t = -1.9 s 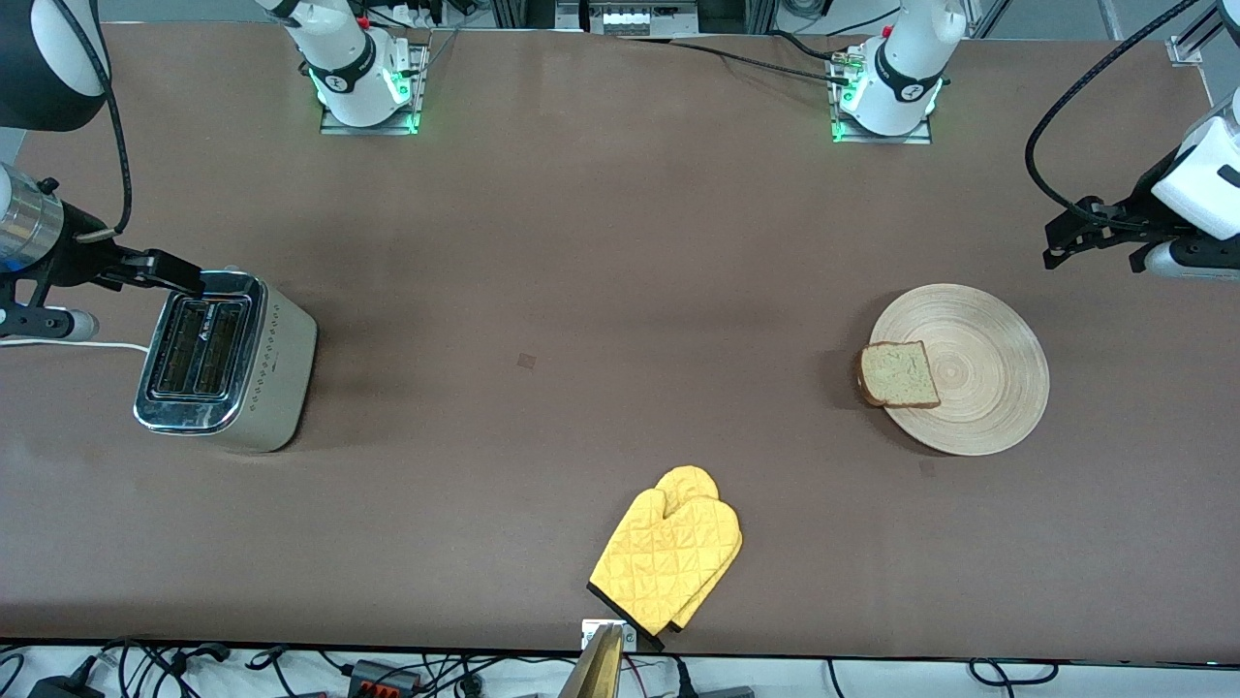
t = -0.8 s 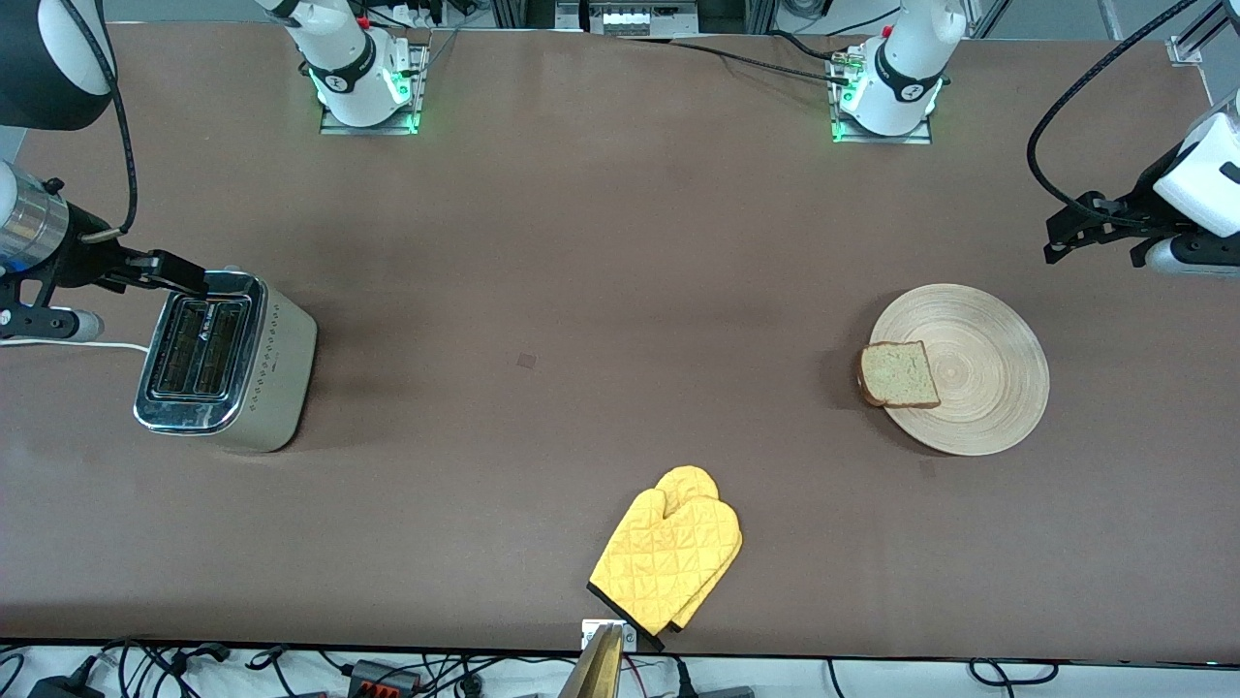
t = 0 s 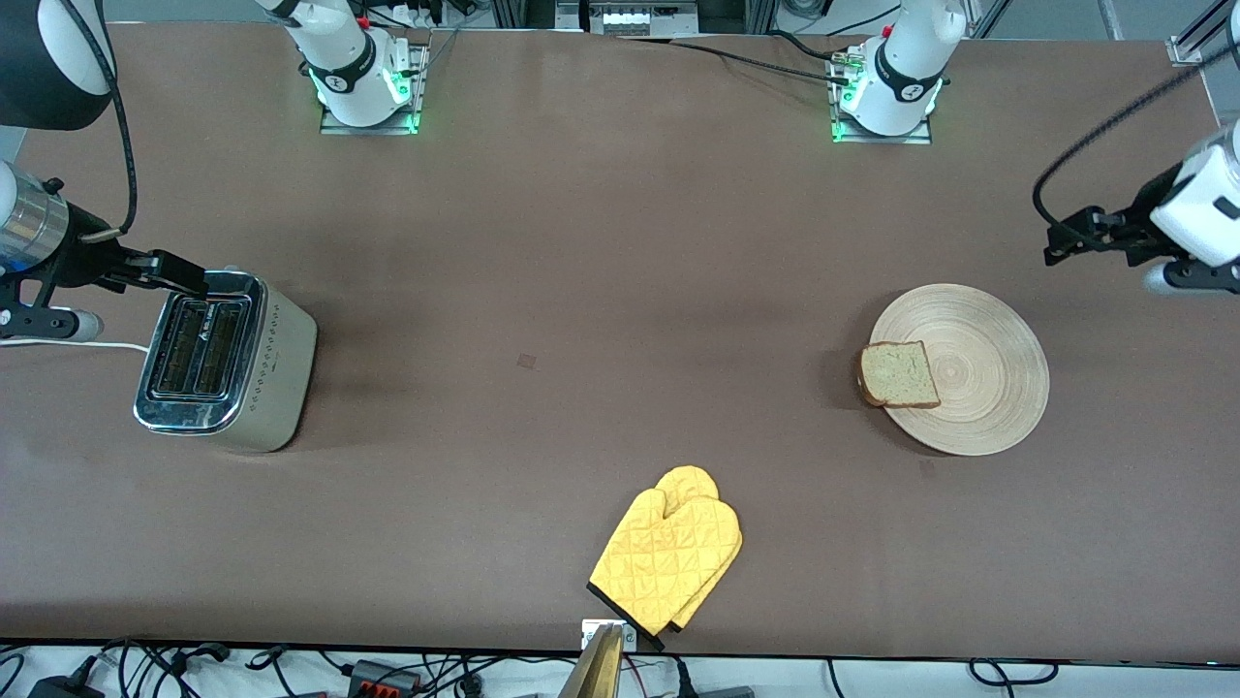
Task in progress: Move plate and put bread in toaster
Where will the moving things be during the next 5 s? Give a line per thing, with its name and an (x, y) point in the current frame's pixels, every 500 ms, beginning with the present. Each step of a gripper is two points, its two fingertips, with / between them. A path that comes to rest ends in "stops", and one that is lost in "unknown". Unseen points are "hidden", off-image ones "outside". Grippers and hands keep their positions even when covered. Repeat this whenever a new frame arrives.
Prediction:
round wooden plate: (959, 368) (959, 368) (959, 368) (959, 368) (959, 368) (959, 368) (958, 368) (943, 367) (878, 368) (790, 368) (698, 367)
slice of bread: (899, 374) (899, 374) (899, 374) (899, 374) (899, 374) (899, 374) (898, 374) (877, 364) (812, 361) (724, 364) (632, 368)
robot's left gripper: (1050, 257)/(1126, 258) (1109, 297)/(1175, 296) (1130, 334)/(1160, 341) (1067, 352)/(1075, 363) (1034, 356)/(1036, 361) (1022, 358)/(1023, 363) (1014, 359)/(1014, 361) (1003, 359)/(1003, 360) (941, 368)/(940, 369) (840, 378)/(841, 379) (754, 379)/(755, 380)

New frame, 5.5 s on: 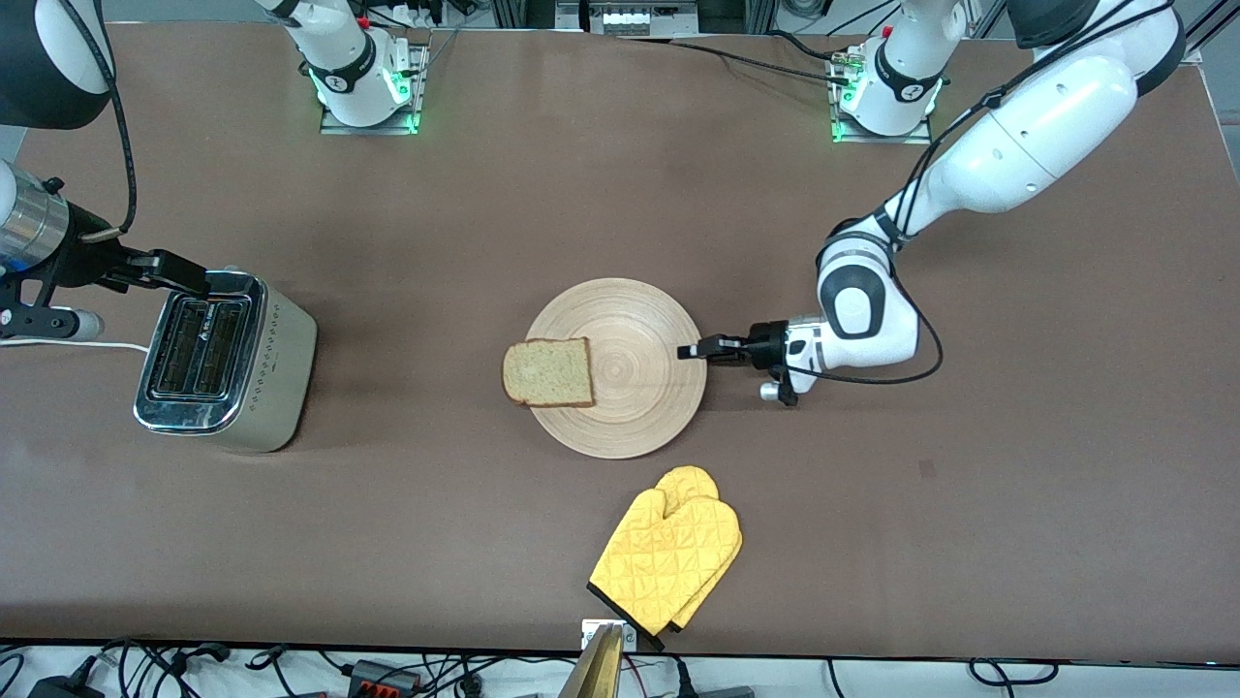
robot's left gripper: (676, 354)/(677, 354) (668, 347)/(670, 348) (672, 354)/(683, 359) (745, 369)/(755, 388) (857, 364)/(866, 392) (940, 337)/(969, 362) (966, 329)/(1030, 350) (1032, 312)/(1118, 323) (1052, 290)/(1135, 294) (1040, 262)/(1122, 265) (1040, 258)/(1122, 261)
robot's right gripper: (132, 283)/(204, 291) (132, 283)/(204, 291) (131, 283)/(203, 291) (139, 283)/(209, 291) (194, 281)/(255, 285) (283, 313)/(318, 323) (367, 340)/(406, 348) (409, 326)/(452, 328) (429, 328)/(469, 331) (460, 339)/(499, 344) (466, 347)/(505, 352)

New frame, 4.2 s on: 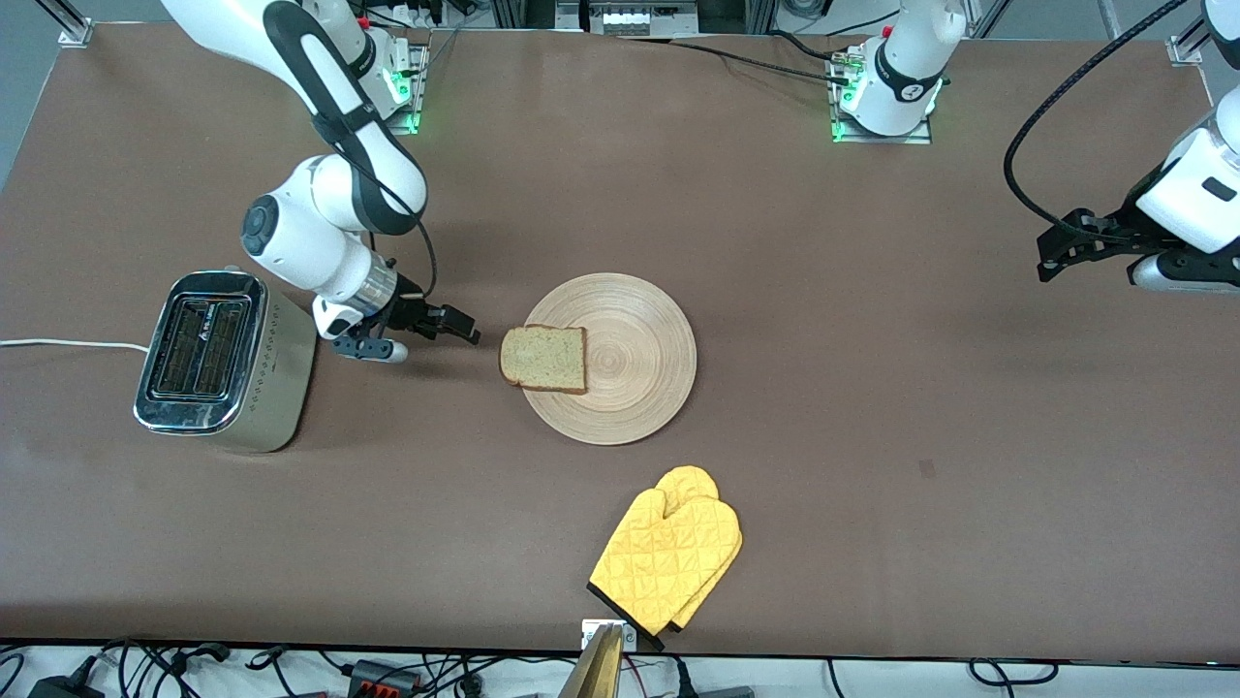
slice of bread: (544, 359) (544, 359) (544, 359) (544, 359) (544, 359) (544, 359) (546, 359) (549, 361) (549, 367) (526, 366) (476, 350)
robot's left gripper: (1045, 275)/(1128, 279) (1041, 259)/(1123, 262) (1032, 253)/(1115, 257) (1033, 249)/(1117, 254) (1035, 249)/(1118, 254) (1036, 249)/(1120, 253) (1042, 244)/(1125, 247) (1050, 242)/(1134, 244) stops
robot's right gripper: (438, 334)/(477, 339) (463, 344)/(502, 348) (478, 347)/(516, 352) (493, 350)/(531, 355) (495, 353)/(531, 358) (502, 356)/(528, 360) (507, 359)/(526, 361) (513, 364)/(523, 366) (518, 368)/(521, 368) (509, 369)/(512, 370) (447, 359)/(450, 360)

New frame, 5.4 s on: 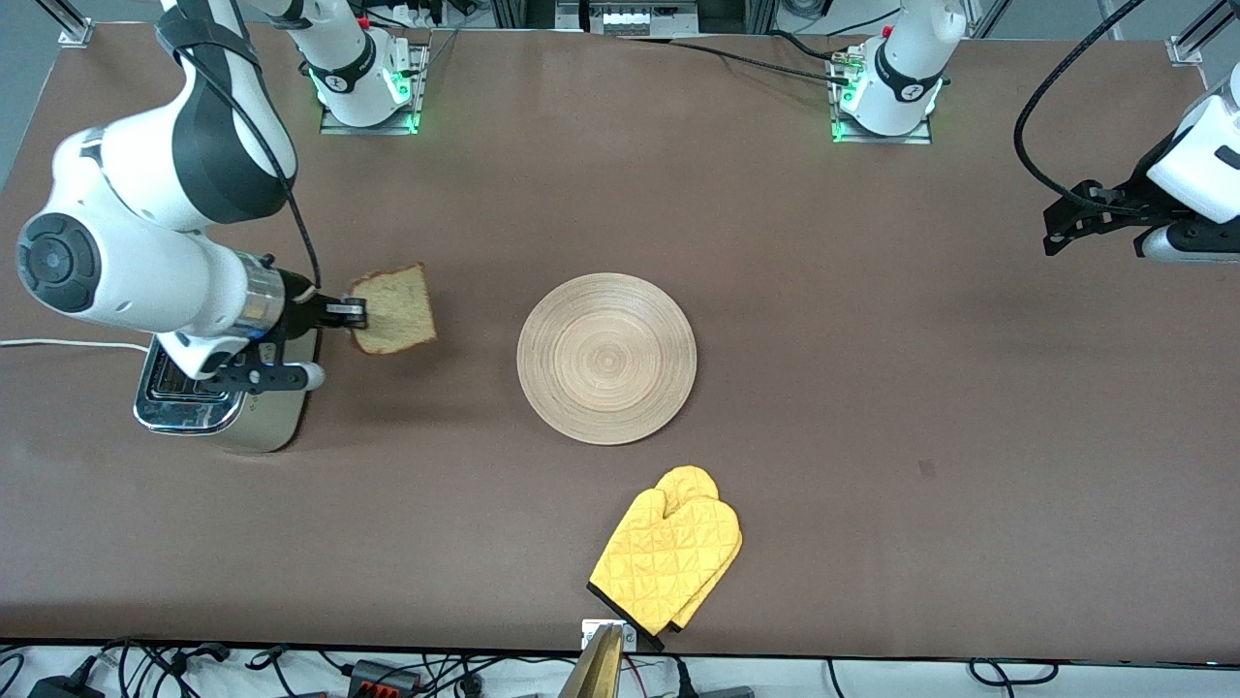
slice of bread: (393, 310) (258, 319) (195, 323) (180, 329) (196, 351) (186, 354) (174, 338) (161, 324) (170, 330) (192, 339) (193, 339)
robot's right gripper: (354, 321)/(360, 321) (241, 323)/(247, 322) (131, 335)/(138, 333) (149, 341)/(156, 339) (165, 368)/(172, 366) (144, 366)/(150, 365) (138, 352)/(144, 351) (128, 332)/(135, 331) (144, 342)/(151, 341) (165, 356)/(172, 355) (166, 358)/(172, 357)

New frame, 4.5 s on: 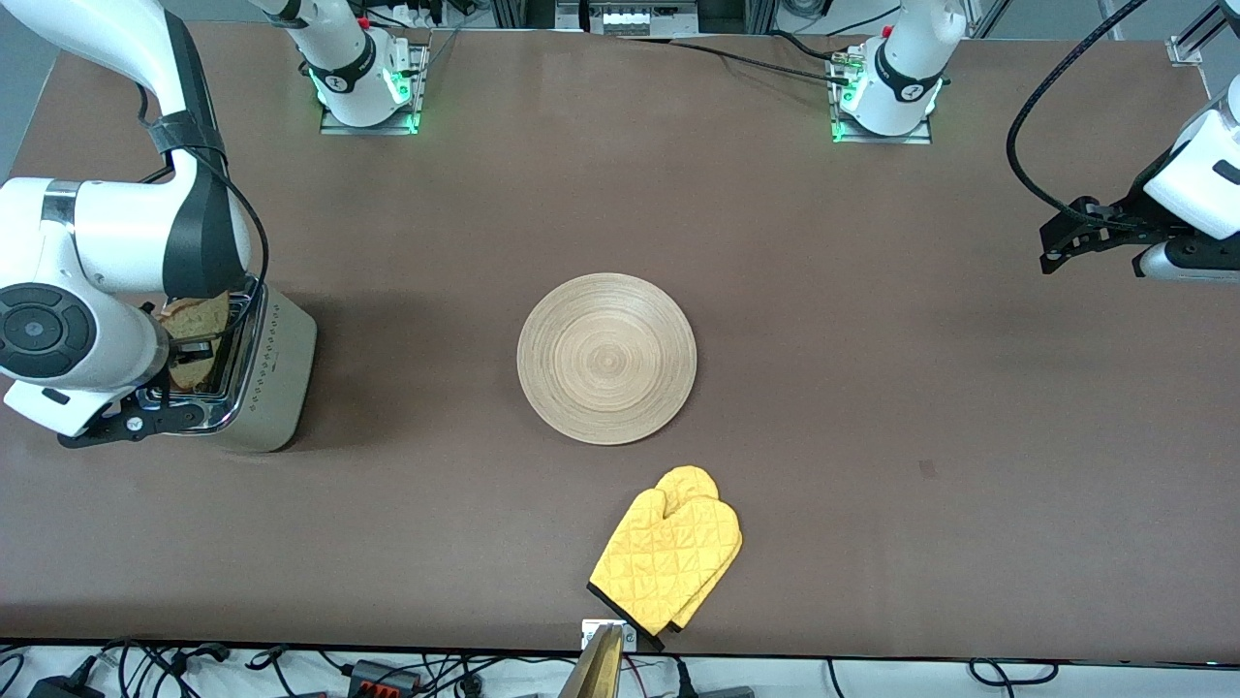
slice of bread: (192, 339) (193, 339) (194, 339) (202, 352) (210, 358) stops
robot's right gripper: (165, 356)/(172, 355) (166, 358)/(172, 358) (169, 352)/(176, 351) (179, 366)/(186, 365) (190, 373)/(196, 372) (168, 368)/(216, 363) (152, 337)/(229, 331) (147, 306)/(219, 302) (138, 301)/(213, 296) (140, 274)/(212, 271) (128, 270)/(201, 268)

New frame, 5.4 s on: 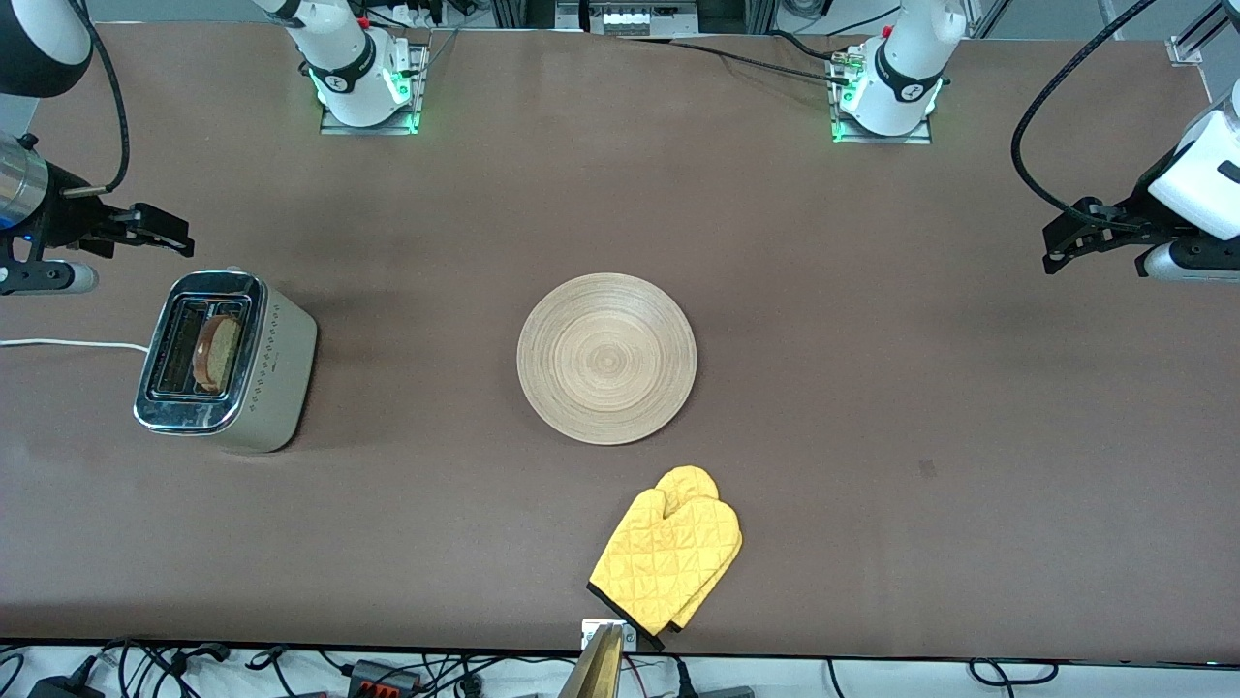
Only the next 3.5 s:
robot's right gripper: (118, 248)/(189, 248) (126, 249)/(197, 248) (110, 252)/(185, 251) (108, 251)/(185, 250) (93, 252)/(172, 251) (99, 255)/(177, 253) stops

